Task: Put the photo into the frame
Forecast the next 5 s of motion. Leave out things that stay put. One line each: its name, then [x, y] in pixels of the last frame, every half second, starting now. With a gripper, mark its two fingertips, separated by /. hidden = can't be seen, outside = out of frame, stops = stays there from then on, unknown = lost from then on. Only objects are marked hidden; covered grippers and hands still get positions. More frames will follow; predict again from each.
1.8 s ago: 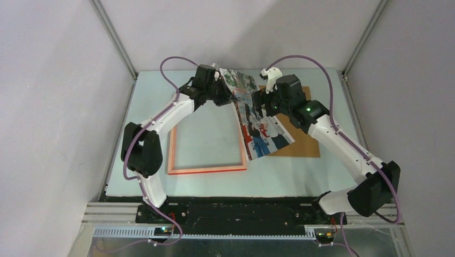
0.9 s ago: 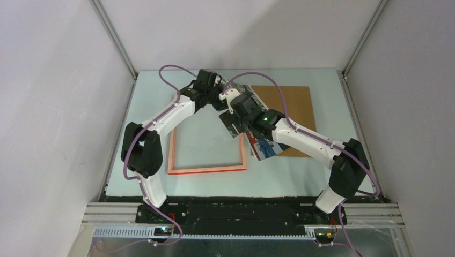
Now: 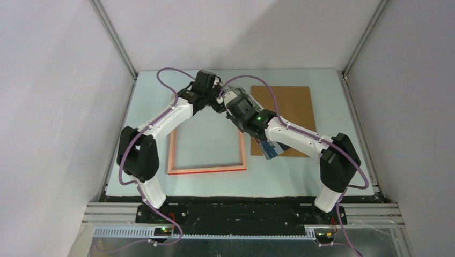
photo with white back: [255, 119] [255, 114] [252, 102] [237, 89] [226, 110] [221, 128] [218, 129] [216, 128] [214, 127] [210, 127] [208, 128]
robot's left gripper: [236, 106]/[236, 106] [232, 109]/[243, 99] [219, 88]/[233, 84] [181, 90]/[192, 89] [174, 104]/[184, 101] [170, 110]/[182, 108] [168, 112]/[181, 110] [166, 115]/[179, 113] [165, 117]/[179, 114] stops
robot's right gripper: [243, 122]/[245, 120] [247, 116]/[247, 116] [255, 106]/[255, 106] [245, 83]/[245, 83] [236, 96]/[236, 96] [232, 116]/[232, 116] [233, 119]/[233, 119] [235, 117]/[235, 117] [232, 117]/[232, 117] [228, 122]/[228, 122] [226, 122]/[226, 122]

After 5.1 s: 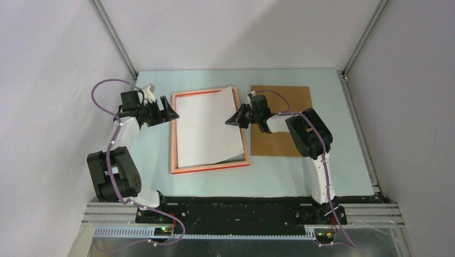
robot's left gripper: [164, 120]/[178, 116] [164, 120]/[178, 116] [164, 120]/[178, 116] [164, 120]/[178, 116] [164, 120]/[178, 115] [164, 119]/[178, 115] [164, 119]/[178, 115] [164, 119]/[178, 115] [163, 118]/[177, 114] [175, 108]/[191, 108] [211, 92]/[228, 95]
robot's right gripper: [226, 123]/[226, 123] [227, 125]/[227, 125] [226, 124]/[229, 126] [228, 124]/[233, 127] [231, 128]/[233, 128] [232, 127]/[234, 128] [230, 127]/[234, 128] [230, 126]/[237, 127] [236, 119]/[245, 119] [269, 100]/[282, 100] [302, 100]/[321, 102]

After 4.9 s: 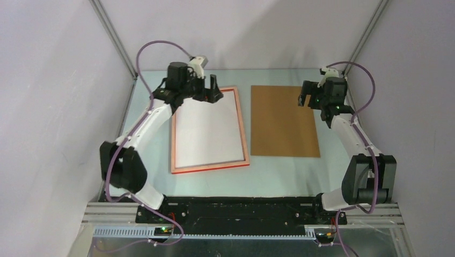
brown backing board: [283, 121] [283, 121] [283, 121] [283, 121] [285, 121] [283, 123] [281, 117] [276, 113] [271, 111] [269, 112] [266, 116]
robot's left gripper: [206, 91]/[222, 95] [236, 91]/[252, 94] [250, 105]/[265, 106] [250, 114]/[265, 113] [253, 117]/[268, 115] [253, 118]/[268, 115] [250, 119]/[265, 116] [253, 120]/[268, 116] [252, 118]/[266, 114] [255, 120]/[269, 117] [248, 107]/[262, 103]
robot's right gripper: [299, 98]/[319, 100] [312, 109]/[331, 113] [307, 122]/[324, 126] [307, 119]/[322, 124] [303, 117]/[317, 122] [303, 118]/[315, 124] [303, 106]/[313, 110] [294, 100]/[303, 101] [283, 94]/[291, 93] [265, 98]/[270, 97] [274, 98]/[282, 99]

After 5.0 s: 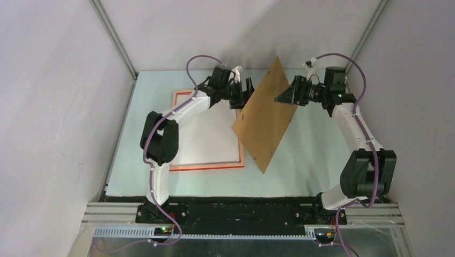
brown backing board: [266, 116] [265, 116] [268, 115] [263, 117] [262, 118] [262, 118] [263, 118] [259, 117] [249, 116] [232, 107] [214, 107]
robot's left gripper: [248, 107]/[262, 103] [248, 107]/[262, 102] [248, 100]/[262, 96] [252, 95]/[264, 91] [252, 95]/[264, 92] [254, 108]/[262, 107] [255, 105]/[262, 104] [256, 103]/[256, 103] [243, 107]/[243, 107] [215, 101]/[215, 101] [187, 105]/[187, 105]
robot's right gripper: [275, 99]/[283, 100] [281, 119]/[292, 124] [282, 126]/[293, 132] [281, 127]/[292, 132] [280, 127]/[291, 132] [280, 127]/[291, 132] [281, 126]/[292, 132] [281, 126]/[292, 132] [287, 113]/[298, 118] [285, 107]/[294, 111] [272, 108]/[281, 110]

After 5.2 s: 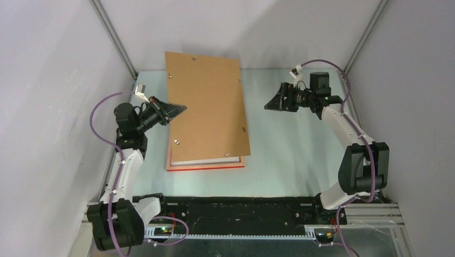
brown backing board: [207, 107] [205, 110] [201, 118] [201, 117] [201, 117] [202, 117] [204, 117] stops
robot's right gripper: [266, 107]/[275, 108] [253, 107]/[263, 107] [251, 108]/[262, 109] stops

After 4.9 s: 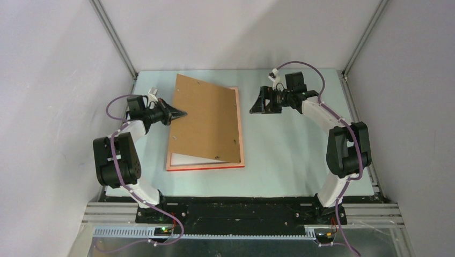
robot's left gripper: [187, 113]/[187, 113] [186, 114]/[186, 114] [186, 114]/[186, 114] [186, 113]/[186, 113] [186, 114]/[186, 114] [187, 117]/[187, 117] [187, 122]/[187, 120] [181, 131]/[189, 120] [176, 129]/[187, 119] [175, 124]/[188, 116] [173, 123]/[188, 118]
robot's right gripper: [250, 112]/[261, 112] [250, 112]/[262, 113] [250, 113]/[261, 113] [250, 114]/[261, 114] [247, 118]/[259, 118] [243, 122]/[255, 123] [237, 123]/[248, 123] stops

